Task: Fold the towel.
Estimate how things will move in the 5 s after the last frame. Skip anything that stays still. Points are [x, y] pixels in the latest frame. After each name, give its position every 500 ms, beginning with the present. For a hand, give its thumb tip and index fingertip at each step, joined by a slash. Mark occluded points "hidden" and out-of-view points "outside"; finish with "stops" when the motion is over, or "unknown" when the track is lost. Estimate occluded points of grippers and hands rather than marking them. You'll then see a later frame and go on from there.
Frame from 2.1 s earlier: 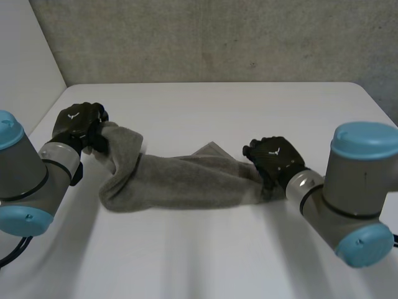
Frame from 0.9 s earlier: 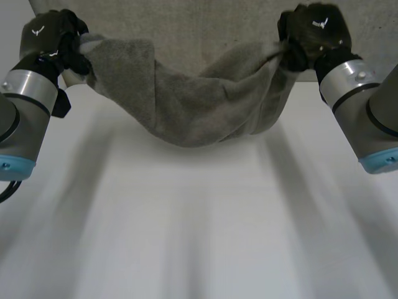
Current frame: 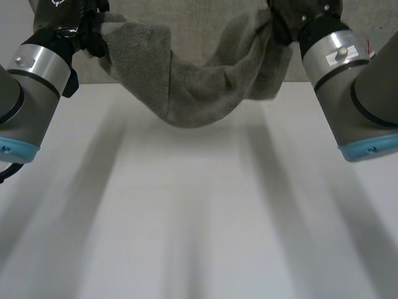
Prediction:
gray towel: [190, 71] [181, 157] [183, 179] [187, 181] [187, 181] [199, 45] [197, 95] [194, 145] [193, 176] [193, 176] [193, 168]
left robot hand: [102, 52]/[106, 15] [115, 150]/[136, 92] [120, 180]/[144, 115] [128, 195]/[143, 148] [132, 191]/[146, 166] [86, 19]/[87, 1] [92, 77]/[101, 41] [98, 136]/[114, 80] [108, 183]/[125, 125] [120, 199]/[133, 163] [120, 178]/[131, 151]
right robot hand: [282, 42]/[271, 12] [273, 169]/[250, 140] [279, 190]/[255, 160] [282, 190]/[261, 161] [275, 193]/[256, 158] [309, 33]/[300, 5] [301, 94]/[286, 66] [293, 156]/[271, 127] [287, 196]/[260, 167] [285, 201]/[258, 172] [284, 168]/[261, 140]

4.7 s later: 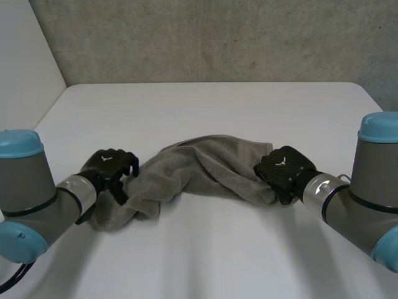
gray towel: [193, 176] [193, 162] [198, 140] [209, 119] [205, 160] [203, 162] [205, 150] [206, 138] [201, 119] [187, 91] [181, 86]
left robot hand: [124, 202]/[136, 174] [118, 162]/[129, 135] [114, 125]/[123, 100] [114, 120]/[125, 95] [117, 201]/[140, 161] [106, 174]/[129, 119] [94, 156]/[115, 112] [83, 137]/[100, 104] [79, 120]/[91, 93] [85, 103]/[93, 76] [91, 109]/[97, 80]
right robot hand: [285, 201]/[259, 173] [283, 146]/[262, 118] [282, 105]/[265, 75] [286, 114]/[266, 81] [295, 191]/[270, 159] [310, 185]/[287, 152] [322, 155]/[299, 121] [334, 126]/[312, 91] [332, 105]/[312, 70] [311, 99]/[292, 66] [293, 115]/[275, 84]

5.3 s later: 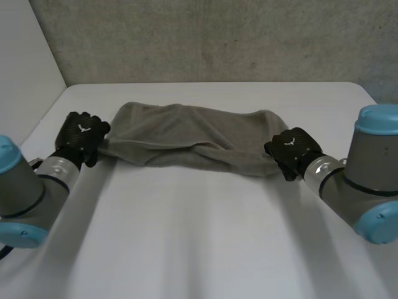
gray towel: [195, 138] [211, 160] [211, 160] [211, 160] [211, 160] [209, 148] [208, 179] [218, 171] [218, 177] [231, 176] [244, 176]
left robot hand: [91, 164]/[106, 133] [86, 189]/[104, 155] [82, 185]/[99, 152] [81, 183]/[98, 150] [81, 183]/[98, 150] [54, 160]/[71, 124] [73, 174]/[93, 140] [101, 149]/[120, 120] [91, 148]/[109, 93] [94, 164]/[111, 106] [97, 181]/[112, 119]
right robot hand: [290, 179]/[268, 151] [308, 175]/[283, 125] [294, 207]/[274, 163] [292, 219]/[274, 186] [294, 220]/[278, 193] [356, 160]/[343, 126] [353, 174]/[333, 143] [336, 154]/[322, 134] [341, 145]/[326, 91] [361, 168]/[345, 127] [381, 191]/[364, 163]

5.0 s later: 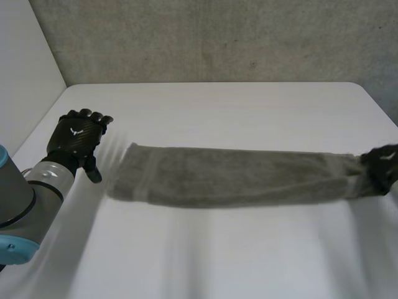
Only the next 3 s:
gray towel: [244, 176] [229, 180] [221, 182] [222, 182] [221, 182] [214, 183] [208, 184]
left robot hand: [97, 181]/[112, 119] [97, 181]/[112, 119] [98, 181]/[113, 120] [99, 183]/[115, 122] [107, 178]/[122, 116] [127, 163]/[139, 96] [146, 148]/[156, 77]
right robot hand: [381, 191]/[364, 163] [250, 182]/[234, 159] [201, 177]/[178, 143] [266, 194]/[239, 149] [289, 211]/[267, 176] [268, 198]/[243, 150] [248, 185]/[218, 125]

